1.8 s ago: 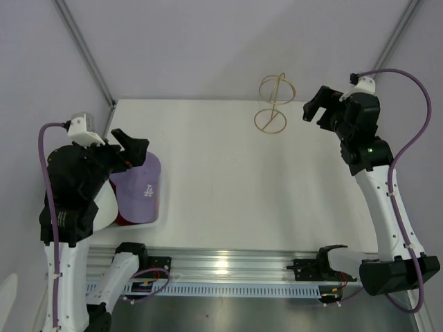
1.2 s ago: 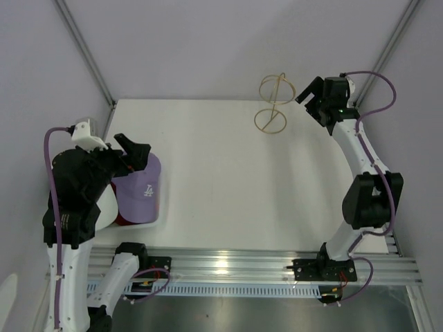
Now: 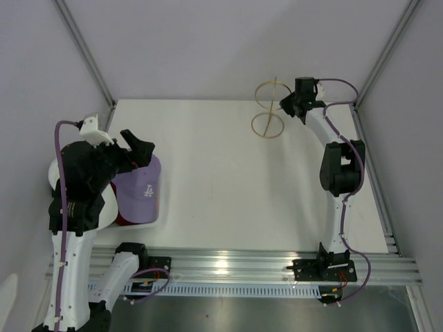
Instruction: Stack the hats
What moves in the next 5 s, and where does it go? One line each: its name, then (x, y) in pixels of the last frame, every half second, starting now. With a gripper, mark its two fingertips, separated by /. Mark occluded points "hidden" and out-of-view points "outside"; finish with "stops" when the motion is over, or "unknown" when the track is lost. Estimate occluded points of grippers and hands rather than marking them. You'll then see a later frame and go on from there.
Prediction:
gold wire hat stand: (271, 108) (254, 130) (239, 162) (234, 180) stops
white cap: (85, 188) (85, 188) (85, 188) (85, 188) (85, 188) (85, 188) (85, 188) (85, 188) (86, 187) (89, 176) (124, 158)
robot's left gripper: (129, 148)/(153, 143) (132, 150)/(156, 146) (134, 153)/(157, 149) (133, 159)/(156, 155) (126, 166)/(151, 158) (98, 168)/(124, 153) (71, 185)/(94, 162) (68, 166)/(83, 146) (76, 160)/(83, 153) (81, 152)/(81, 152) (117, 123)/(117, 123)
robot's right gripper: (281, 105)/(282, 105) (270, 119)/(270, 120) (245, 161)/(245, 162) (242, 174)/(251, 180) (246, 162)/(266, 172) (268, 162)/(290, 167) (232, 151)/(249, 147) (231, 142)/(249, 137) (258, 125)/(274, 129) (261, 124)/(279, 128) (262, 123)/(279, 127)

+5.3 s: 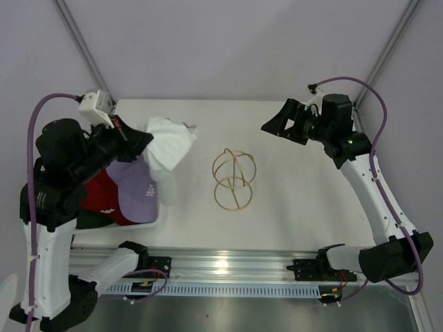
gold wire hat stand: (234, 180) (234, 180) (235, 181) (238, 183) (240, 185) (241, 186) (241, 186) (241, 186) (241, 186) (242, 186) (245, 186)
white cap: (168, 155) (210, 155) (225, 160) (232, 179) (237, 187) stops
robot's left gripper: (153, 134)/(153, 134) (213, 139)/(213, 139) (234, 137)/(234, 137) (241, 165)/(241, 165) (247, 176)/(253, 181) (217, 152)/(244, 161) (129, 170)/(154, 158) (130, 178)/(155, 167) (128, 175)/(154, 164) (127, 167)/(154, 157) (133, 149)/(161, 147)
robot's right gripper: (263, 126)/(280, 133) (288, 126)/(305, 137) (288, 136)/(304, 148) (287, 141)/(303, 153) (283, 154)/(299, 167) (267, 167)/(285, 176) (279, 150)/(298, 159) (260, 140)/(278, 144) (261, 153)/(278, 155) (261, 162)/(273, 163) (268, 176)/(275, 177)

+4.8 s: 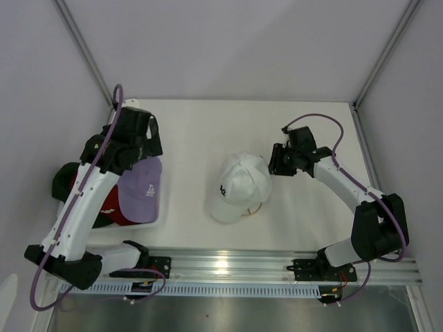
purple cap: (135, 185) (135, 185) (138, 185) (147, 162) (202, 157) (230, 164) (241, 174) (243, 178) stops
robot's left gripper: (125, 152)/(153, 147) (135, 154)/(161, 155) (145, 163)/(151, 164) (149, 145)/(149, 145) (186, 135)/(186, 135) (224, 145)/(224, 145) (237, 154)/(237, 154) (238, 166)/(238, 168) (236, 157)/(234, 177) (229, 142)/(232, 167) (218, 140)/(225, 165)
robot's right gripper: (267, 171)/(275, 172) (267, 174)/(274, 176) (267, 173)/(275, 175) (266, 173)/(275, 175) (266, 170)/(276, 172) (267, 168)/(278, 170) (269, 165)/(281, 168) (270, 164)/(286, 168) (284, 151)/(302, 157) (272, 151)/(289, 152) (268, 159)/(284, 160)

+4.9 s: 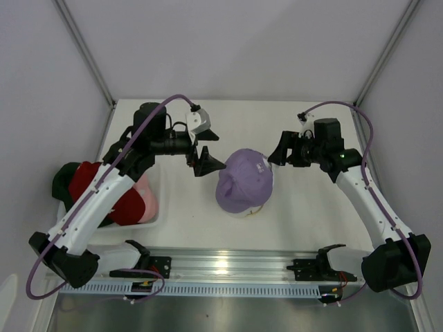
gold wire hat stand: (245, 186) (245, 186) (245, 186) (249, 184) (250, 183) (249, 183) (249, 183) (250, 181) (244, 180) (239, 179) (238, 178)
white cap: (244, 185) (244, 185) (244, 185) (247, 184) (241, 181) (240, 181) (242, 181) (244, 179) (239, 178) (235, 176) (235, 174)
purple cap: (244, 181) (244, 181) (244, 181) (248, 179) (242, 176) (240, 177) (243, 176) (245, 175) (239, 173) (235, 171) (235, 169)
robot's left gripper: (220, 140)/(226, 165) (218, 148)/(227, 169) (218, 149)/(227, 170) (215, 150)/(225, 169) (198, 168)/(216, 173) (192, 184)/(208, 179) (206, 176)/(213, 173) (211, 172)/(211, 172) (208, 193)/(208, 193) (191, 178)/(205, 176) (146, 160)/(171, 154)
robot's right gripper: (269, 159)/(285, 160) (269, 157)/(287, 157) (267, 158)/(283, 158) (273, 162)/(277, 162) (269, 177)/(271, 178) (268, 179)/(273, 180) (268, 179)/(273, 180) (271, 179)/(275, 180) (270, 180)/(276, 182) (266, 155)/(288, 160) (284, 147)/(306, 155)

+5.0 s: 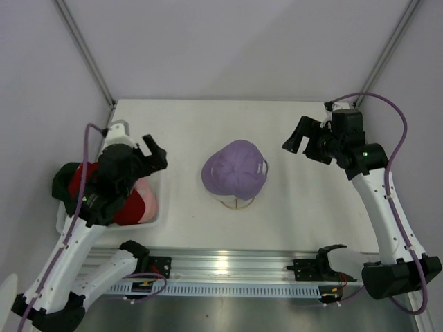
red cap: (106, 193) (106, 193) (106, 192) (107, 190) (141, 146) (213, 156) (230, 160) (232, 164) (230, 169) (233, 173) (234, 174)
robot's left gripper: (139, 159)/(165, 152) (81, 190)/(100, 168) (83, 202)/(94, 184) (92, 185)/(92, 185) (116, 141)/(116, 141) (197, 143)/(197, 143) (221, 146)/(221, 146) (227, 150)/(227, 150) (226, 161)/(226, 161) (235, 172)/(235, 172) (234, 171)/(234, 171)
robot's right gripper: (284, 146)/(306, 153) (274, 142)/(294, 148) (266, 140)/(284, 145) (268, 132)/(286, 137) (270, 110)/(289, 114) (268, 110)/(286, 113) (268, 136)/(286, 140) (265, 151)/(278, 154) (277, 154)/(277, 154) (271, 156)/(278, 158) (266, 165)/(273, 166)

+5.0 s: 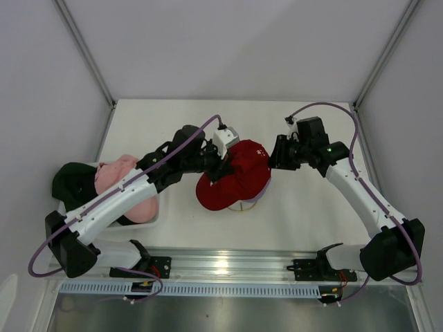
gold wire hat stand: (242, 181) (248, 178) (251, 177) (251, 176) (251, 176) (251, 176) (252, 174) (252, 174) (248, 174) stops
purple cap: (238, 174) hidden hidden hidden hidden hidden hidden hidden hidden (247, 168) (247, 168)
red cap: (234, 174) (241, 172) (244, 171) (242, 170) (242, 170) (244, 169) stops
robot's left gripper: (234, 171)/(234, 171) (232, 172)/(234, 175) (207, 162)/(225, 171) (191, 174)/(208, 169) (201, 179)/(213, 172) (209, 175)/(214, 171) (213, 168)/(213, 168) (210, 181)/(210, 181) (203, 181)/(205, 180) (196, 164)/(207, 162) (183, 154)/(203, 153)
robot's right gripper: (266, 165)/(272, 166) (282, 160)/(282, 160) (280, 169)/(280, 169) (276, 169)/(276, 169) (276, 169)/(276, 169) (276, 169)/(276, 169) (277, 170)/(277, 170) (275, 170)/(282, 171) (276, 164)/(294, 167) (285, 155)/(302, 160) (278, 155)/(291, 156)

